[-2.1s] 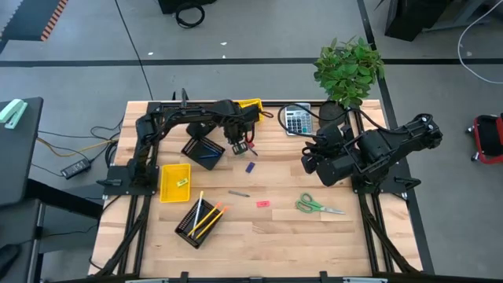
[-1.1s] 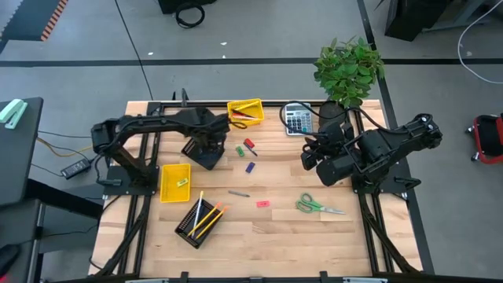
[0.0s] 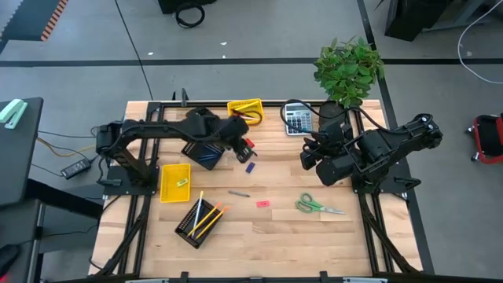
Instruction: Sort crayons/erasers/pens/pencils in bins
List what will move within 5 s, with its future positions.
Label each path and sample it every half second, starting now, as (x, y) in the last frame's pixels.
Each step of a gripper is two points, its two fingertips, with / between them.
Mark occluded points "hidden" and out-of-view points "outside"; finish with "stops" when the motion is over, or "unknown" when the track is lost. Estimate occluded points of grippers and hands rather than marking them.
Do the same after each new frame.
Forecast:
blue eraser: (250, 167) hidden hidden hidden hidden hidden hidden hidden hidden (178, 175) (178, 175)
robot's left gripper: (244, 142)/(247, 145) (250, 157)/(255, 162) (250, 162)/(256, 166) (248, 164)/(254, 169) (248, 168)/(253, 173) (249, 171)/(251, 173) (230, 167)/(231, 170) (183, 173)/(185, 176) (175, 169)/(177, 174) (176, 159)/(180, 171) (209, 137)/(213, 146)
robot's right gripper: (305, 139)/(311, 135) (306, 153)/(312, 148) (310, 159)/(315, 153) (309, 158)/(315, 153) (309, 158)/(315, 153) (309, 158)/(315, 153) (309, 156)/(315, 150) (309, 153)/(315, 147) (308, 147)/(315, 142) (307, 139)/(314, 135) (285, 145)/(291, 143)

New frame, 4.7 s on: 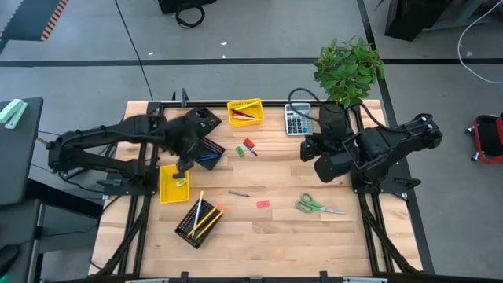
robot's left gripper: (189, 149)/(193, 160) (209, 135)/(214, 144) (202, 139)/(207, 144) (201, 155)/(205, 157) (206, 165)/(210, 166) (210, 168)/(215, 170) (217, 167)/(221, 169) (236, 170)/(240, 175) (231, 181)/(231, 189) (229, 176)/(228, 187) (239, 184)/(237, 193)
robot's right gripper: (306, 136)/(313, 135) (274, 149)/(281, 146) (257, 171)/(261, 165) (240, 174)/(243, 168) (246, 207)/(247, 200) (257, 180)/(259, 172) (263, 181)/(264, 174) (277, 187)/(279, 180) (278, 166)/(283, 160) (274, 158)/(280, 156) (274, 158)/(280, 157)

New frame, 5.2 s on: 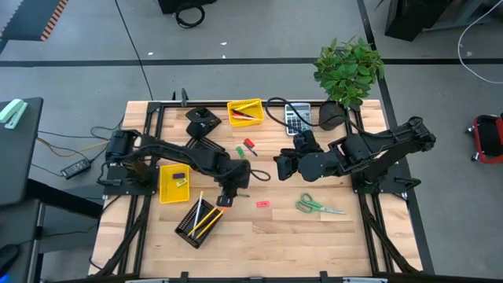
gray crayon: (239, 193) (239, 193) (239, 193) (239, 193) hidden hidden hidden (207, 154) stops
robot's left gripper: (239, 187)/(237, 195) (239, 190)/(237, 196) (237, 190)/(236, 195) (237, 191)/(237, 192) (233, 185)/(233, 186) (229, 171)/(229, 172) (212, 151)/(212, 153) (204, 149)/(204, 151) (206, 145)/(207, 152) (208, 138)/(210, 143) (206, 136)/(208, 140)
robot's right gripper: (274, 159)/(280, 156) (275, 163)/(280, 158) (278, 163)/(283, 159) (278, 158)/(284, 154) (278, 156)/(284, 153) (278, 155)/(284, 152) (280, 150)/(286, 146) (281, 141)/(288, 138) (260, 130)/(266, 127) (249, 146)/(254, 143) (250, 154)/(255, 150)

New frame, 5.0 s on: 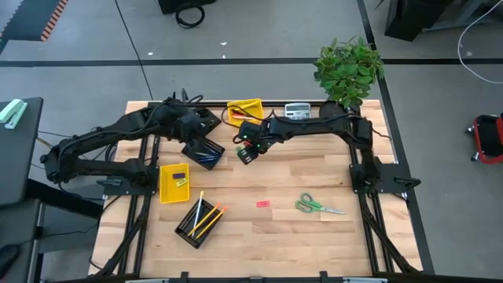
robot's left gripper: (206, 136)/(208, 140) (205, 136)/(208, 140) (206, 137)/(208, 140) (206, 137)/(208, 140) (206, 137)/(208, 140) (206, 137)/(208, 140) (206, 134)/(209, 138) (222, 138)/(224, 143) (240, 139)/(239, 147) (248, 140)/(245, 148) (250, 142)/(247, 149)
robot's right gripper: (250, 154)/(255, 150) (251, 156)/(255, 152) (253, 155)/(257, 151) (253, 156)/(256, 151) (254, 154)/(255, 153) (252, 158)/(253, 157) (250, 148)/(250, 147) (255, 128)/(256, 127) (260, 134)/(261, 133) (272, 137)/(273, 136) (297, 117)/(298, 116)

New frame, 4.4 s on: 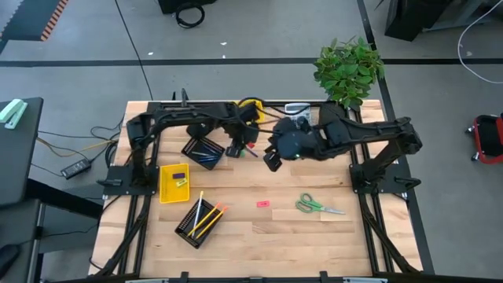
dark blue crayon: (250, 151) (250, 151) (250, 151) (250, 152) (251, 153) (251, 155) (247, 153) (242, 150) (220, 146) hidden (198, 149)
robot's left gripper: (249, 140)/(246, 147) (248, 142)/(245, 149) (251, 142)/(247, 149) (248, 147)/(245, 154) (247, 152)/(245, 157) (249, 156)/(248, 156) (246, 158)/(246, 159) (240, 152)/(240, 153) (213, 149)/(213, 149) (206, 149)/(207, 151) (217, 136)/(219, 138)
robot's right gripper: (269, 140)/(270, 139) (292, 119)/(293, 118) (312, 109)/(313, 108) (316, 106)/(317, 105) (311, 109)/(312, 108) (309, 110)/(310, 109) (309, 110)/(310, 109) (311, 111)/(312, 110) (312, 108)/(314, 107) (313, 105)/(314, 104) (308, 111)/(309, 110)

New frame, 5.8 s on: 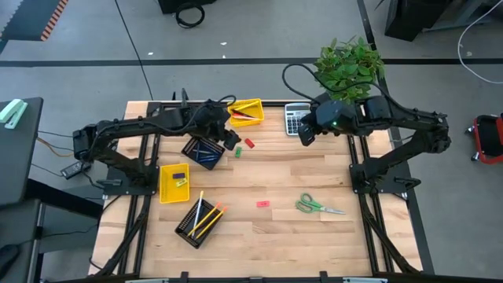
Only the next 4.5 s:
robot's left gripper: (234, 135)/(241, 140) (240, 122)/(245, 127) (240, 104)/(246, 110) (241, 98)/(247, 104) (246, 117)/(252, 121) (237, 141)/(244, 144) (237, 144)/(246, 147) (236, 144)/(245, 148) stops
robot's right gripper: (301, 121)/(302, 120) (300, 118)/(301, 117) (296, 125)/(297, 124) (297, 122)/(298, 122) (307, 127)/(308, 126) (309, 120)/(310, 119) (311, 115)/(312, 114) stops

